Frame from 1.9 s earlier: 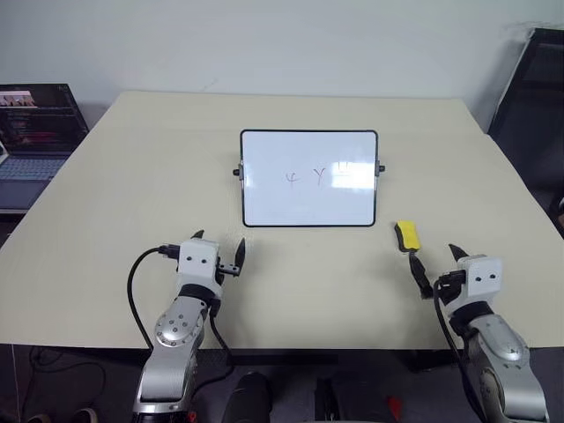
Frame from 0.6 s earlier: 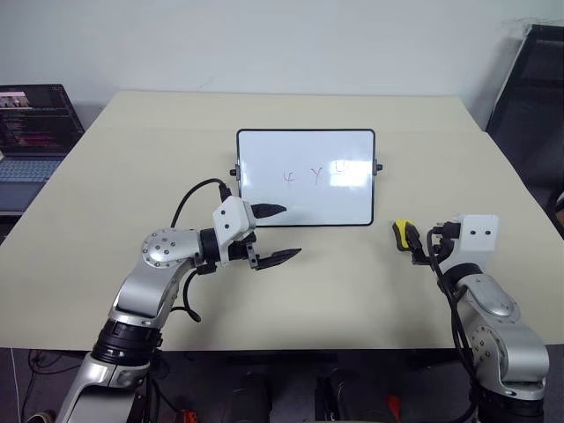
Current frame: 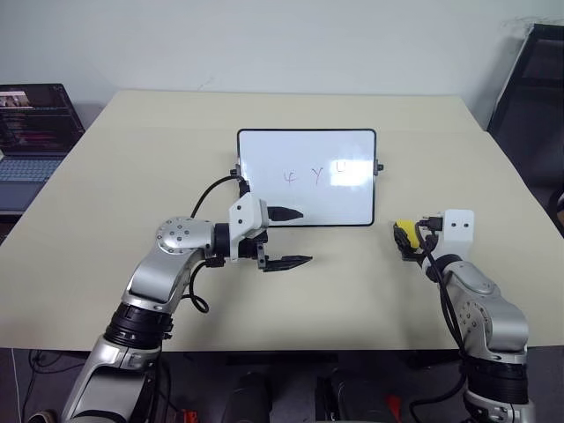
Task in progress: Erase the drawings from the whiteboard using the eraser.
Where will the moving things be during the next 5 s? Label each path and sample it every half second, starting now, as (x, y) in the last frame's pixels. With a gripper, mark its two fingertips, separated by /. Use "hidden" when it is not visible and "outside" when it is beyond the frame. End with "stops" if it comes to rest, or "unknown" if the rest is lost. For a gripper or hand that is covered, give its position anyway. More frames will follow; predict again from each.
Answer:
yellow and black eraser: (406, 236) (406, 236) (407, 229) (384, 207) (340, 160) (345, 160) (346, 169) (353, 172) (355, 172) (354, 177) (352, 186)
left gripper: (304, 215)/(313, 257) (312, 221)/(321, 263) (295, 211)/(310, 249) (272, 201)/(293, 234) (260, 183)/(287, 211) (274, 185)/(300, 214) (276, 187)/(303, 216) (280, 192)/(304, 223) (284, 193)/(307, 224) (279, 200)/(304, 229) (264, 201)/(292, 225)
right gripper: (394, 226)/(430, 224) (393, 225)/(418, 225) (392, 218)/(417, 219) (368, 200)/(391, 199) (323, 159)/(346, 154) (331, 160)/(352, 154) (333, 171)/(353, 164) (340, 174)/(360, 166) (343, 174)/(362, 167) (341, 179)/(361, 172) (338, 186)/(359, 180)

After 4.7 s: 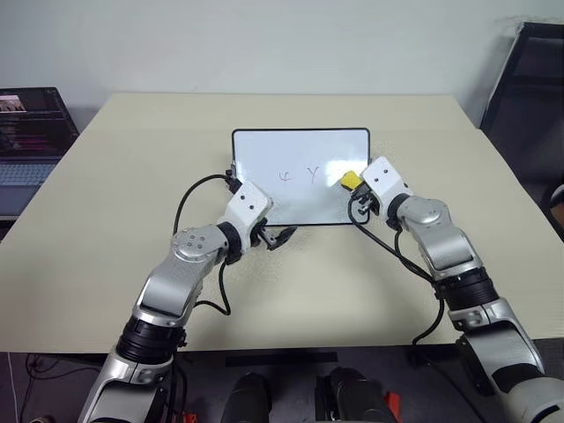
yellow and black eraser: (354, 182) (351, 188) (348, 194) (339, 192) (338, 182) (336, 171) (335, 169) (332, 192) (327, 184) (332, 181) (336, 200)
left gripper: (271, 201)/(298, 226) (259, 201)/(289, 224) (248, 200)/(280, 222) (245, 196)/(277, 218) (252, 195)/(283, 218) (259, 195)/(289, 218) (265, 196)/(294, 219) (267, 199)/(296, 222) (269, 198)/(298, 221) (269, 199)/(298, 222) (255, 206)/(286, 226)
right gripper: (341, 184)/(361, 177) (336, 188)/(357, 182) (330, 192)/(353, 188) (320, 189)/(344, 186) (320, 181)/(342, 176) (321, 172)/(341, 165) (321, 172)/(340, 163) (319, 196)/(337, 185) (314, 189)/(332, 177) (318, 185)/(336, 174) (319, 203)/(340, 194)

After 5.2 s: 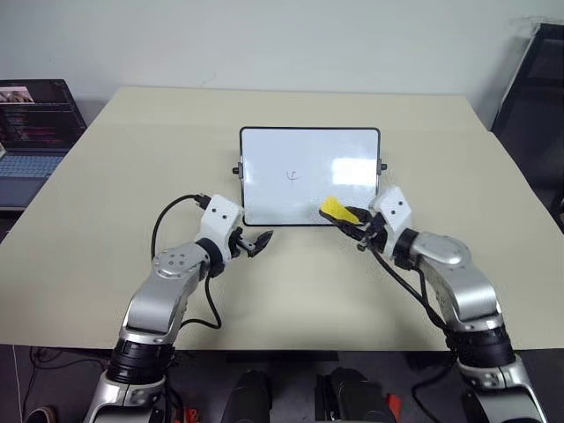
yellow and black eraser: (339, 211) (353, 223) (323, 191) (303, 172) (302, 170) (305, 187) (306, 189) (306, 178) (325, 190) (376, 210) (403, 224)
left gripper: (241, 211)/(273, 230) (228, 200)/(263, 214) (236, 197)/(266, 215) (245, 198)/(273, 220) (253, 201)/(280, 225) (257, 202)/(283, 226) (259, 201)/(285, 226) (260, 201)/(287, 226) (272, 205)/(296, 232) (301, 211)/(318, 246) (322, 212)/(335, 250)
right gripper: (319, 211)/(344, 206) (334, 219)/(359, 217) (305, 189)/(328, 184) (288, 174)/(308, 166) (289, 175)/(306, 164) (292, 193)/(309, 180) (294, 196)/(310, 182) (293, 184)/(310, 171) (312, 193)/(330, 183) (361, 209)/(382, 205) (387, 217)/(413, 216)

